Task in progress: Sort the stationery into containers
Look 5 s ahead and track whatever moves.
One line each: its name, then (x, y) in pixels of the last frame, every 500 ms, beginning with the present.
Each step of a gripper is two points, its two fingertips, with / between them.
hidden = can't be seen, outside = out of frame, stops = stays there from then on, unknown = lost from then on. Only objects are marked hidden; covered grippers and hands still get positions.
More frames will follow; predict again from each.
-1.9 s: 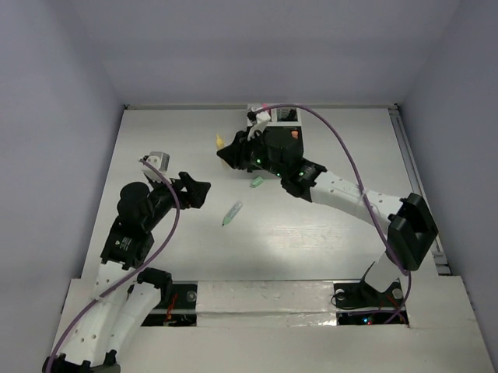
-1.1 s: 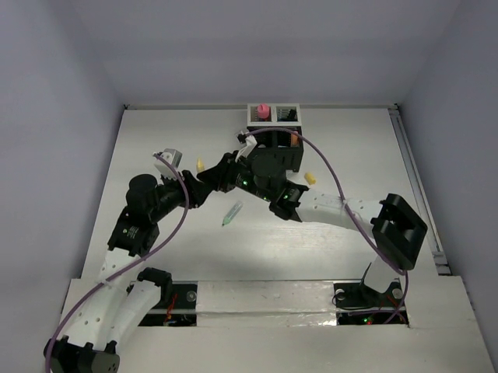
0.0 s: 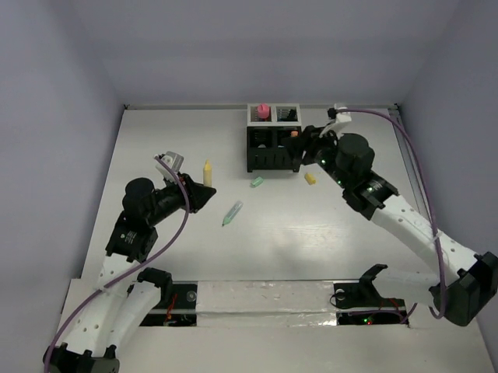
yellow highlighter: (207, 175) (211, 178) (213, 179) (213, 179) (219, 180) (228, 176) stops
yellow cap: (310, 179) (310, 179) (310, 179) (310, 179) (312, 185) (260, 164) (240, 151) (230, 149) (228, 155) (228, 160) (230, 159)
robot's left gripper: (212, 187)/(215, 188) (217, 192)/(219, 193) (217, 192)/(219, 193) (216, 192)/(219, 193) (223, 194)/(225, 195) (235, 189)/(236, 191) (236, 190)/(237, 192) (235, 190)/(236, 192) (234, 189)/(235, 191) stops
robot's right gripper: (281, 140)/(293, 138) (316, 178)/(328, 179) (307, 174)/(318, 174) (307, 178)/(310, 178) (308, 182)/(310, 182) (259, 161)/(260, 160) (235, 140)/(235, 138) (229, 146)/(229, 144) (225, 154)/(225, 152) (225, 161)/(225, 159) (227, 161)/(226, 160)

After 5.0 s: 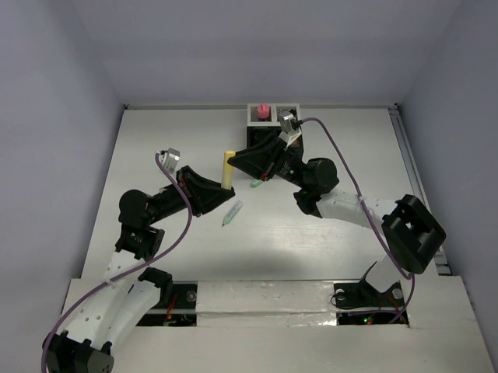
yellow highlighter: (227, 175) (232, 175) (236, 173) (254, 159) (288, 124) (286, 131) (288, 139) hidden (289, 141) stops
yellow cap: (230, 159) (236, 161) (242, 159) (258, 139) (293, 105) (286, 113) (286, 128) hidden (286, 131) stops
robot's left gripper: (232, 187)/(233, 189) (235, 188)/(236, 190) (238, 187)/(238, 189) (217, 180)/(232, 193) (203, 186)/(225, 197) (201, 184)/(223, 195) (201, 184)/(223, 195) (193, 182)/(217, 190) (154, 164)/(184, 167) (153, 167)/(184, 169) (158, 169)/(189, 172)
robot's right gripper: (227, 161)/(226, 160) (232, 164)/(232, 163) (237, 162)/(237, 161) (257, 137)/(259, 136) (291, 104)/(294, 104) (286, 113)/(289, 112) (282, 120)/(294, 118) (250, 139)/(250, 139) (230, 212)/(235, 196) (231, 220)/(236, 200) (229, 217)/(233, 206)

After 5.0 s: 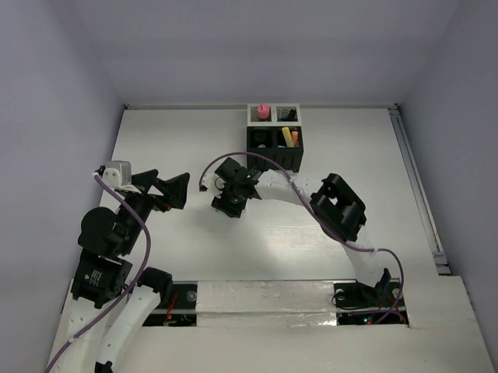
green highlighter: (231, 211) (230, 208) (232, 195) (223, 165) (214, 163) (208, 168) (208, 174) (212, 179) (219, 186) (220, 190) (223, 187)
robot's left gripper: (158, 169)/(189, 172) (171, 177)/(199, 181) (182, 184)/(206, 188) (200, 183)/(219, 186) (210, 176)/(221, 178) (216, 176)/(218, 177) (213, 181)/(216, 181) (219, 190)/(222, 191) (226, 196)/(228, 198) (230, 200)/(231, 202) (229, 200)/(231, 202)
robot's right gripper: (229, 217)/(233, 206) (222, 209)/(224, 206) (224, 195)/(228, 192) (219, 150)/(223, 148) (210, 158)/(214, 156) (201, 164)/(205, 162) (203, 164)/(219, 155) (228, 169)/(238, 163) (214, 190)/(222, 176) (212, 189)/(213, 184) (217, 181)/(218, 177)

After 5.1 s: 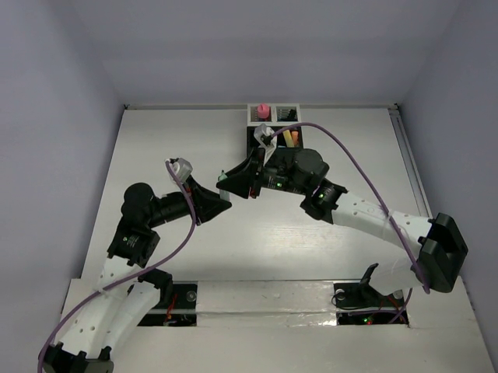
green highlighter: (224, 186) (220, 184) (209, 179) stops
robot's left gripper: (229, 200)/(231, 202) (226, 198)/(228, 200) (213, 190)/(216, 192) (213, 193)/(216, 194) stops
robot's right gripper: (217, 181)/(218, 177) (215, 181)/(216, 176) (234, 172)/(245, 163) (251, 180)/(267, 179) (250, 182)/(267, 181) (250, 178)/(263, 178) (250, 190)/(258, 188) (250, 214)/(265, 206) (243, 208)/(256, 201) (250, 210)/(258, 206) (250, 206)/(254, 204)

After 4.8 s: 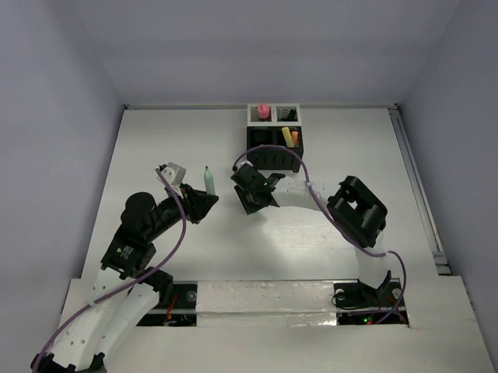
green highlighter: (209, 181) (210, 180) (211, 180) (212, 180) (212, 180) (211, 179) (209, 180) (209, 182) (210, 190) (210, 196) (216, 193)
green cap: (253, 211) hidden (231, 147) (213, 151) (207, 156) (207, 158) (207, 163) (208, 168) (210, 176) (210, 183) (217, 179)
robot's left gripper: (215, 194)/(217, 196) (215, 194)/(217, 195) (216, 194)/(218, 195) (216, 193)/(218, 195) (216, 193)/(218, 195) (214, 193)/(217, 194) (213, 193)/(216, 194) (213, 195)/(216, 196) (213, 203)/(215, 204) (212, 213)/(215, 214) (214, 211)/(217, 212)
robot's right gripper: (249, 208)/(256, 204) (248, 199)/(252, 197) (228, 144)/(233, 143) (209, 145)/(213, 144) (203, 151)/(207, 149) (203, 153)/(208, 151) (203, 158)/(208, 156) (203, 165)/(208, 163) (205, 177)/(210, 175) (206, 189)/(210, 187) (207, 185)/(211, 184)

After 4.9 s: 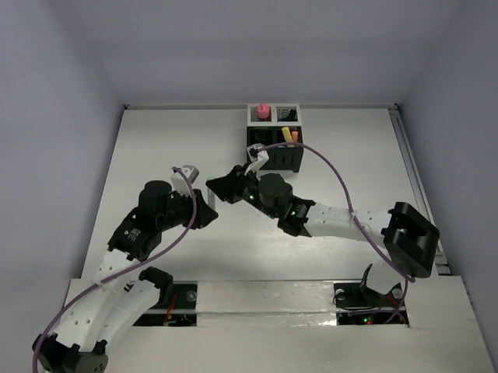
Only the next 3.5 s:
green highlighter: (211, 198) (238, 172) (266, 145) (288, 126) (287, 132) (286, 136) stops
green cap: (211, 185) (239, 157) (268, 129) (291, 108) (288, 116) (285, 123) (281, 127) (277, 131)
robot's left gripper: (213, 211)/(216, 212) (215, 195)/(223, 198) (205, 186)/(226, 197) (203, 186)/(226, 197) (203, 185)/(225, 197) (203, 185)/(225, 196) (200, 184)/(223, 195) (197, 183)/(221, 193)
robot's right gripper: (207, 186)/(211, 185) (219, 174)/(223, 173) (279, 130)/(284, 131) (290, 103)/(296, 103) (288, 110)/(294, 109) (283, 119)/(292, 118) (281, 122)/(297, 120) (304, 121)/(329, 117)

